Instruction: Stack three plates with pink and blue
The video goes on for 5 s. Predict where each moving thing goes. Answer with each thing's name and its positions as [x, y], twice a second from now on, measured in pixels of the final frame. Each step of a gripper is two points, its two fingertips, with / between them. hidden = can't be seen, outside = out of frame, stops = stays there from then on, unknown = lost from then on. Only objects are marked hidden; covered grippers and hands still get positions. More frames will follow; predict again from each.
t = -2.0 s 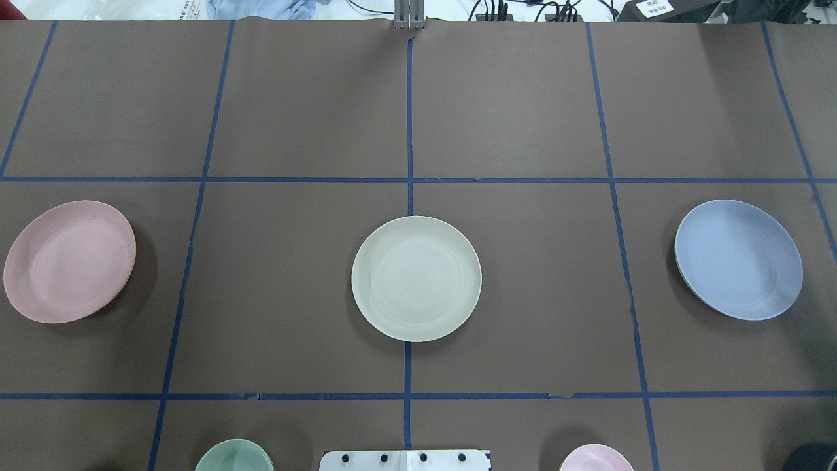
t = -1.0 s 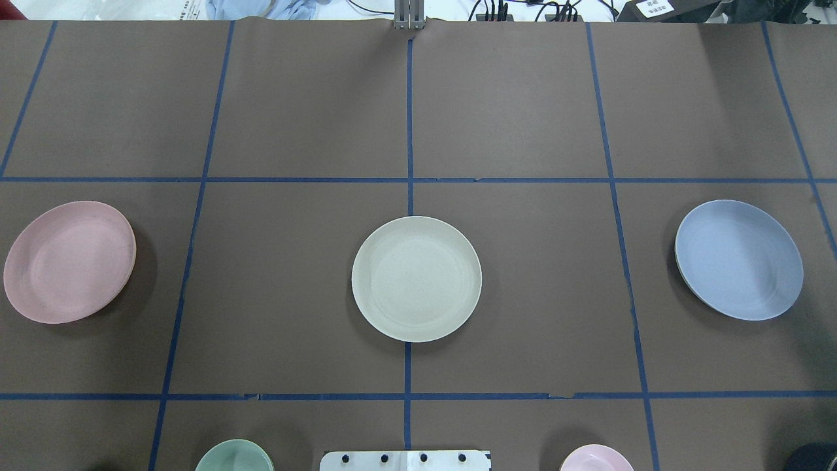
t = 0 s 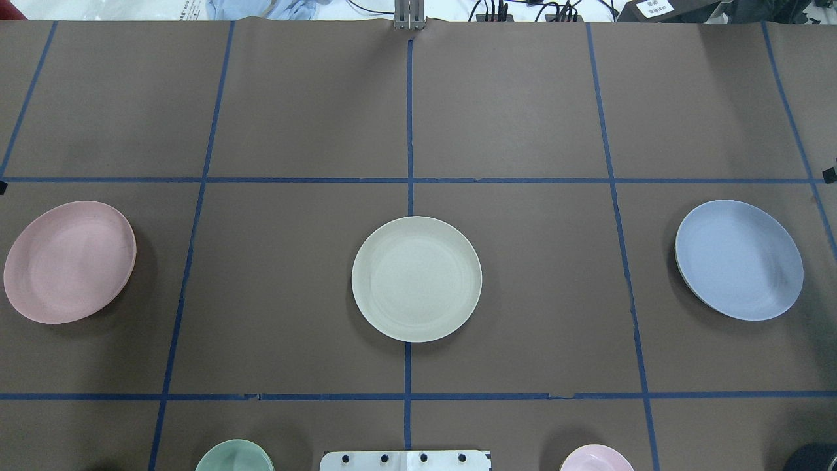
pink plate: [69, 262] [69, 262] [74, 261] [89, 260] [104, 259] [196, 257] [307, 255] [392, 259] [414, 276] stops
robot's left gripper: outside/[1, 187] outside/[35, 225] [8, 231]/[41, 241] [18, 238]/[38, 245] [45, 240]/[47, 240] [103, 212]/[105, 212] [259, 236]/[261, 236] [329, 251]/[331, 251] [341, 264]/[362, 262] [312, 224]/[356, 217] [304, 208]/[348, 199]
robot's right gripper: [823, 176]/outside [816, 179]/outside [812, 182]/outside [811, 182]/outside [809, 179]/outside [804, 178]/outside [795, 181]/outside [792, 180]/[835, 179] [791, 181]/[834, 180] [781, 200]/[823, 198] [770, 227]/[808, 222]

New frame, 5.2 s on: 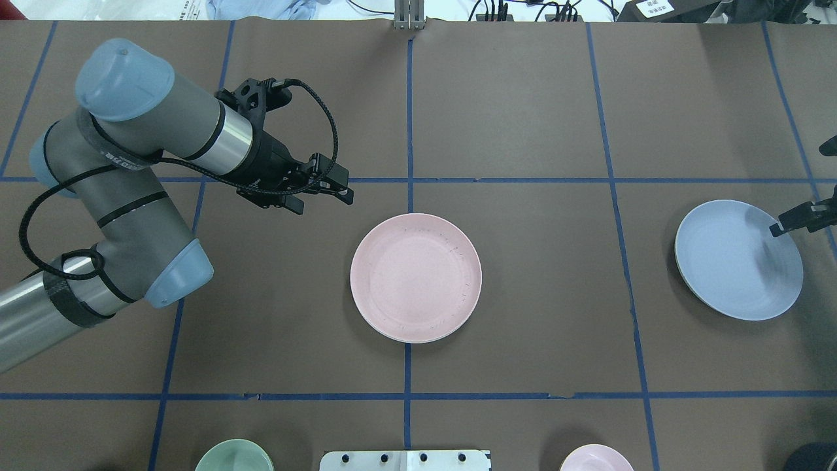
blue plate: [739, 259] [727, 241] [710, 230] [660, 210] [548, 220] [461, 249] [434, 264] [421, 274] stops
robot's left gripper: [304, 207]/[348, 198] [300, 208]/[344, 199] [299, 209]/[343, 200] [287, 197]/[332, 187] [267, 170]/[311, 158] [263, 166]/[307, 153] [262, 166]/[306, 153] [262, 166]/[306, 153] [239, 169]/[282, 158] [109, 150]/[149, 157] outside
robot's right gripper: [769, 229]/[805, 225] [771, 229]/[777, 229] [764, 223]/[766, 222] [721, 205]/[723, 205] [611, 218]/[613, 219] [519, 256]/[521, 257] [491, 270]/[493, 271] [480, 275]/[492, 278] [501, 248]/[543, 262] [613, 218]/[657, 225] [761, 179]/[808, 177]

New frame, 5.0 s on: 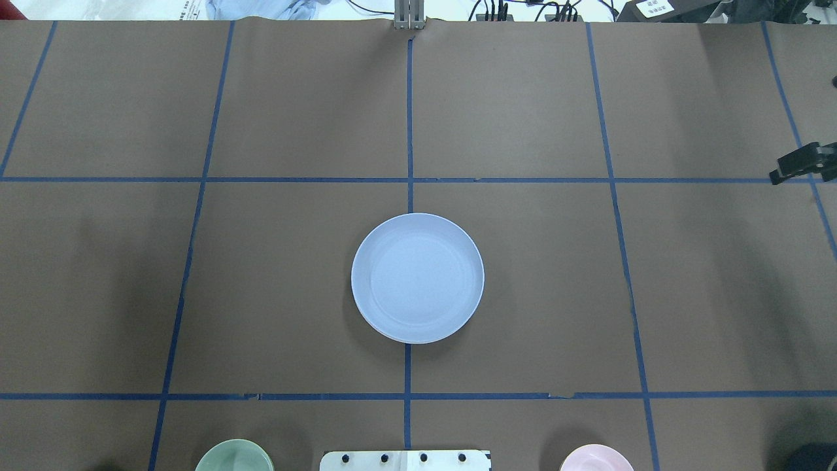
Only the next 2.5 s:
robot's right gripper: [769, 178]/[816, 175] outside outside outside stops

